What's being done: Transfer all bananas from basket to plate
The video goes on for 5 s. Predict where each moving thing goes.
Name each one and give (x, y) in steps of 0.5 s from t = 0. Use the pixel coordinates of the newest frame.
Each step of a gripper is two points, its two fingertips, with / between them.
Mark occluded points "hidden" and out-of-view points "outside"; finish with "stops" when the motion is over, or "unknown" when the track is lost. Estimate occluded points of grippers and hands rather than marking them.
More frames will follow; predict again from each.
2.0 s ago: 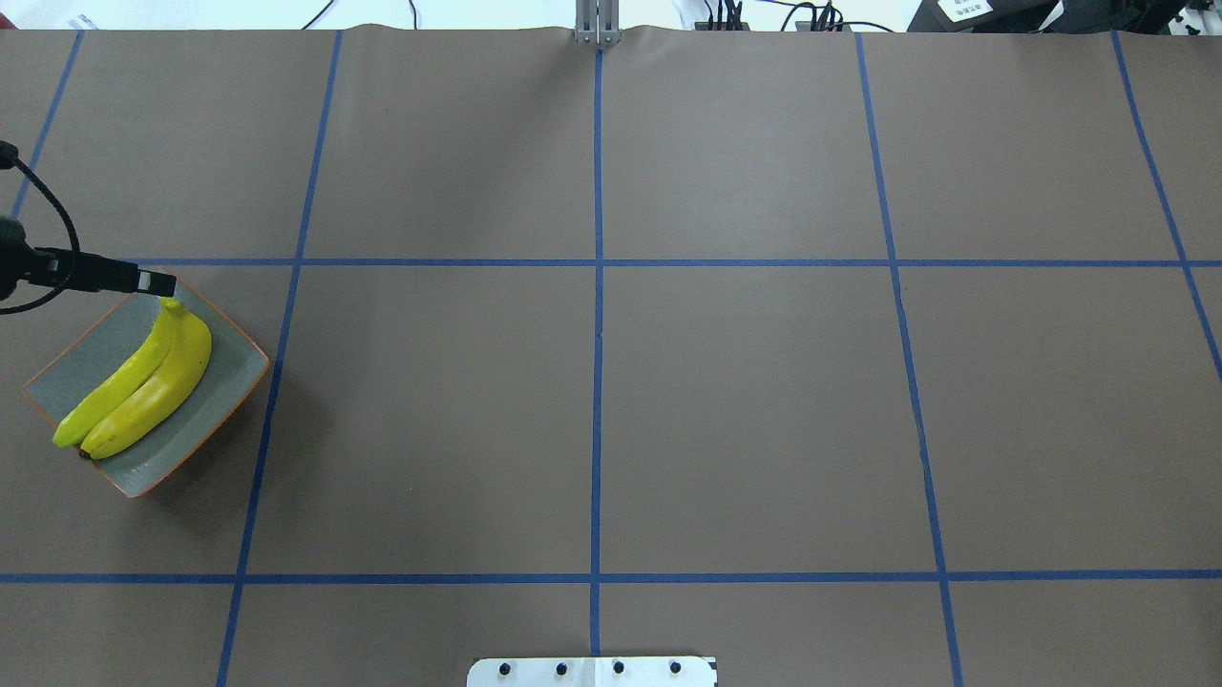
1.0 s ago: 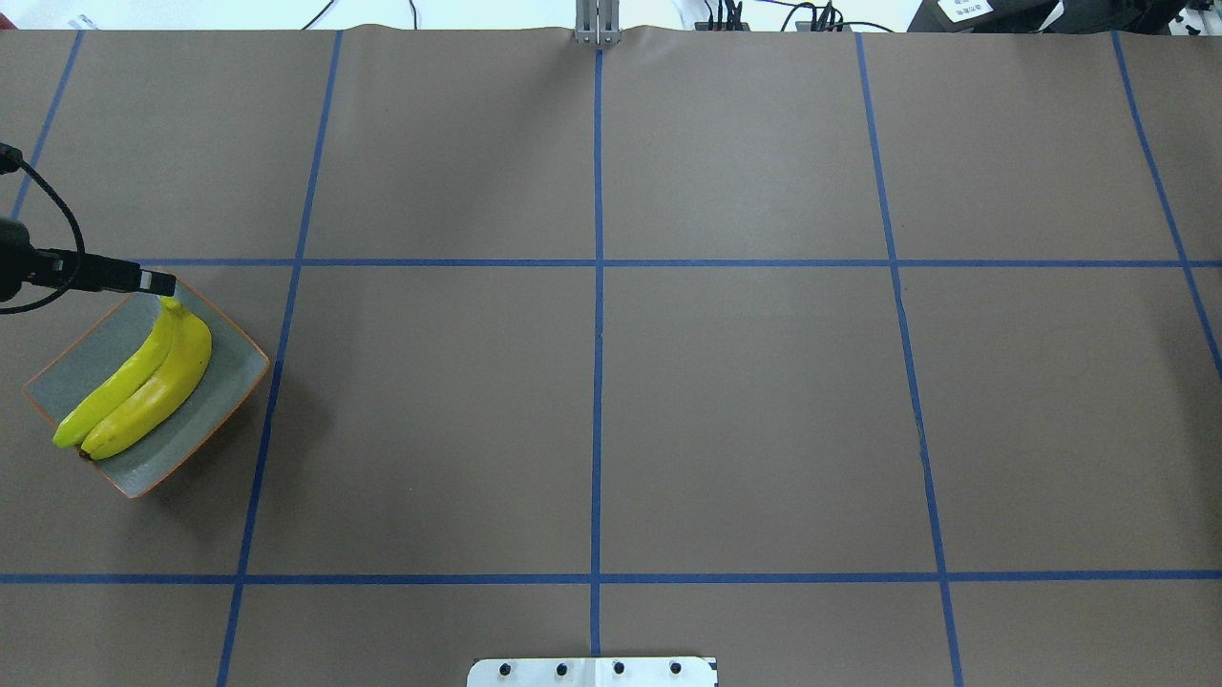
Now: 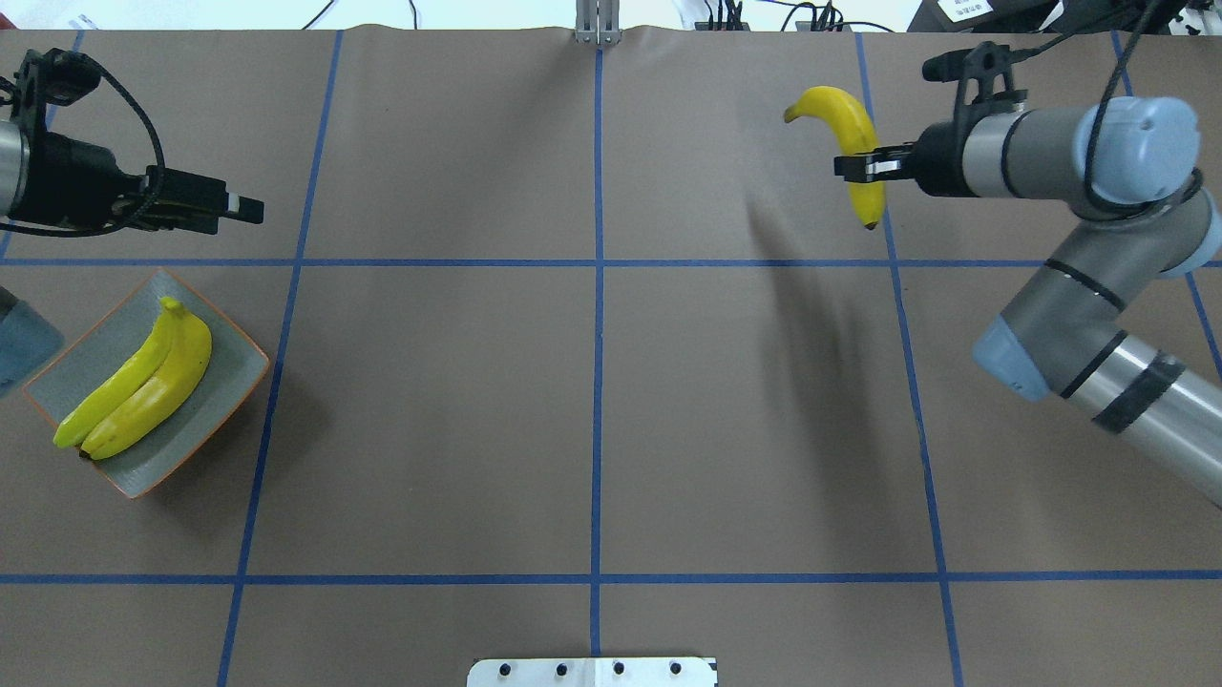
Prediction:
yellow banana: (848, 147) (668, 173) (600, 162) (543, 147) (487, 131) (477, 141) (472, 154) (468, 165) (457, 173) (399, 214) (264, 308)
robot's left gripper: (225, 223)/(267, 213) (300, 192)/(341, 159) (380, 171)/(417, 108) (427, 138)/(459, 61) (446, 122)/(476, 42) (453, 128)/(483, 49) (471, 136)/(496, 72) (480, 126)/(493, 93) (475, 130)/(488, 97) (416, 172)/(429, 142) (276, 270)/(293, 250)
robot's right gripper: (827, 166)/(853, 161) (645, 194)/(674, 192) (534, 179)/(570, 178) (488, 151)/(526, 150) (468, 142)/(508, 142) (451, 151)/(492, 151) (444, 156)/(485, 155) (429, 161)/(493, 160) (442, 180)/(532, 176) (556, 173)/(642, 168) (710, 146)/(789, 132)

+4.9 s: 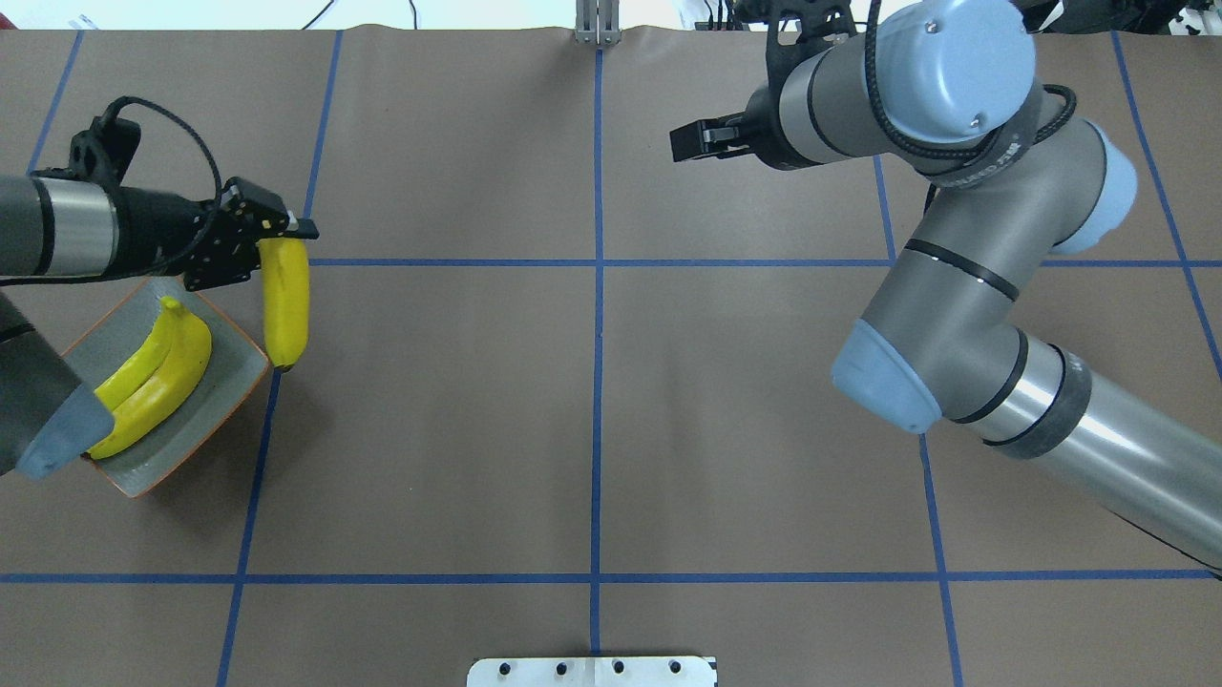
yellow banana: (284, 296) (174, 364) (138, 401) (164, 402) stops
robot's left gripper: (299, 253)/(315, 232) (196, 339)/(217, 330) (168, 375)/(191, 374) (165, 377)/(190, 378) (156, 375)/(195, 377) (135, 347)/(185, 347) (139, 315)/(186, 313) (156, 302)/(203, 299) (163, 296)/(209, 294) stops
robot's right gripper: (686, 149)/(766, 137) (786, 133)/(863, 111) (794, 130)/(871, 107) (794, 130)/(871, 107) (794, 130)/(871, 107) (837, 126)/(914, 103) (1053, 141)/(1129, 111) outside outside outside outside

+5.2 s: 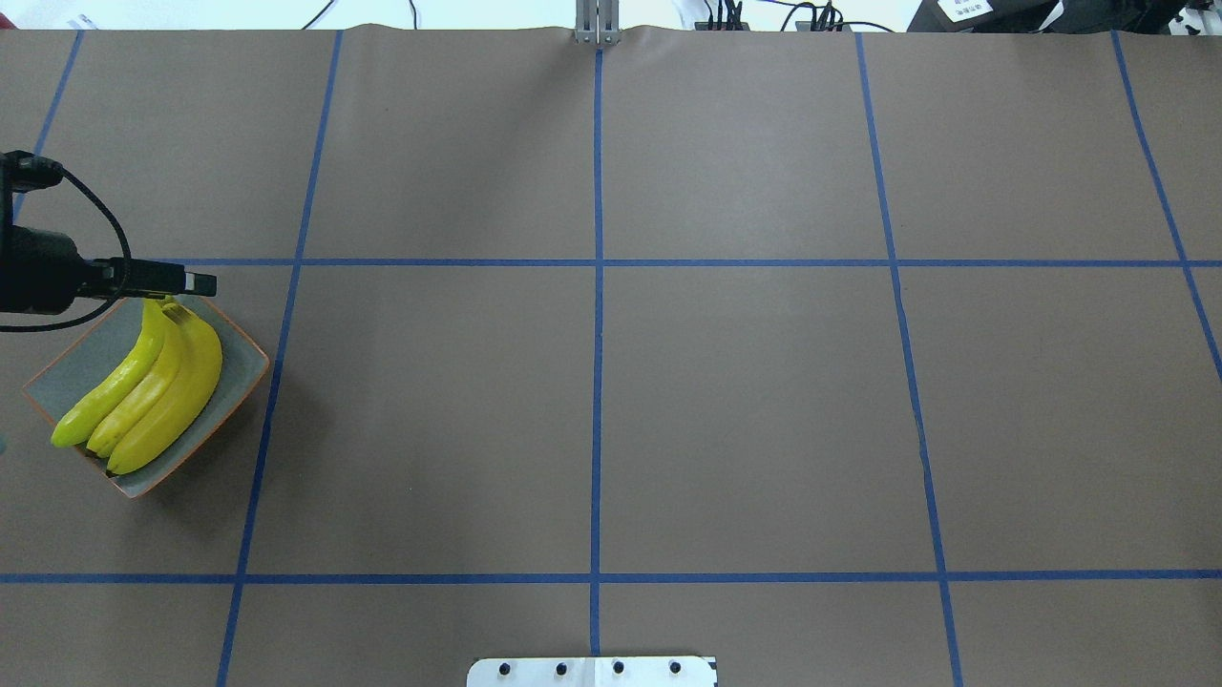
yellow banana: hidden hidden hidden hidden hidden hidden hidden hidden (658, 187) (566, 214) (474, 241)
robot's left gripper: (169, 289)/(216, 287) (168, 290)/(215, 288) (168, 290)/(214, 288) (167, 291)/(214, 288) (167, 292)/(214, 289) (169, 292)/(216, 289) (183, 281)/(229, 278) (249, 234)/(292, 224) (318, 188)/(360, 171) (394, 210)/(435, 195) (429, 250)/(471, 240)
robot's right gripper: outside outside outside outside outside outside (1180, 117)/(1212, 126) (845, 104)/(871, 122) (659, 129)/(688, 147) (538, 156)/(571, 178) (477, 183)/(512, 206)

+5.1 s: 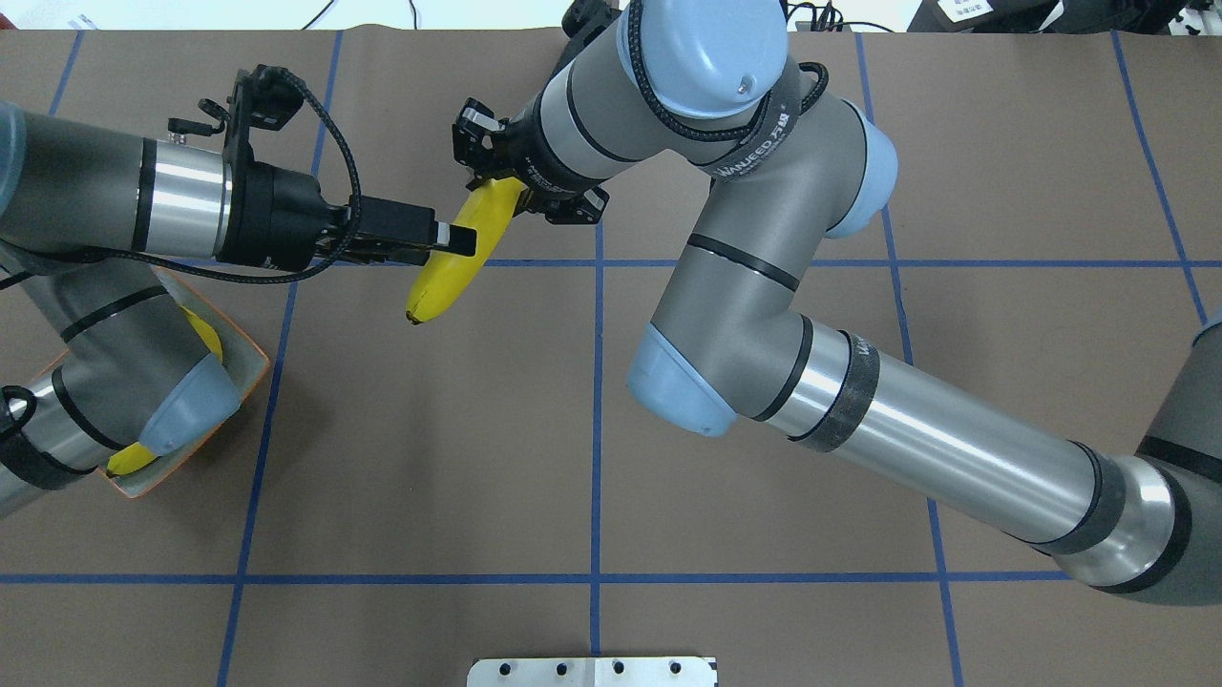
slim yellow-green banana: hidden hidden hidden hidden (113, 378) (113, 378) (111, 374) (108, 365) (100, 355) stops
yellow banana: hidden hidden hidden (141, 389) (141, 389) (141, 389) (140, 386) (137, 379) (128, 369) stops
yellow banana: (172, 397) (172, 397) (172, 397) (172, 397) (171, 397) (169, 396) (166, 393) (162, 387) (155, 381) stops
yellow banana: (464, 244) (453, 242) (450, 243) (399, 263) (289, 309) (229, 352) (199, 380) (197, 391) stops
robot's left gripper: (431, 253)/(473, 243) (447, 269)/(484, 263) (462, 274)/(481, 272) (421, 289)/(438, 287) (283, 342)/(298, 353) (192, 387)/(204, 410) (187, 418)/(199, 442) (174, 425)/(188, 453) (152, 411)/(177, 463) (146, 398)/(172, 451) (175, 373)/(206, 410)
robot's right gripper: (474, 183)/(509, 205) (461, 178)/(497, 201) (460, 167)/(498, 191) (554, 112)/(630, 154) (736, 99)/(811, 122) (805, 88)/(881, 104) (839, 85)/(916, 97) stops

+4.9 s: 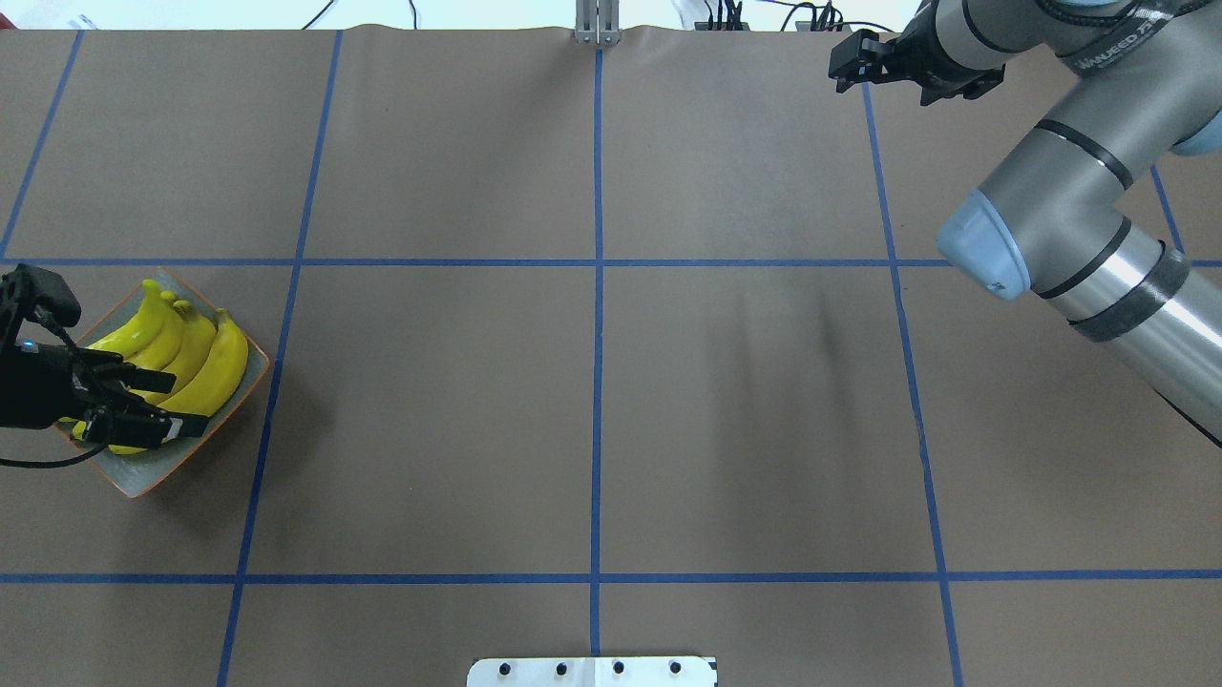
robot's left gripper: (174, 383)/(204, 423) (99, 262)/(147, 282) outside outside outside outside outside outside outside stops
robot's right gripper: (842, 85)/(918, 97) (878, 97)/(955, 104) (998, 107)/(1080, 100) (1168, 121)/outside outside outside outside outside outside outside outside

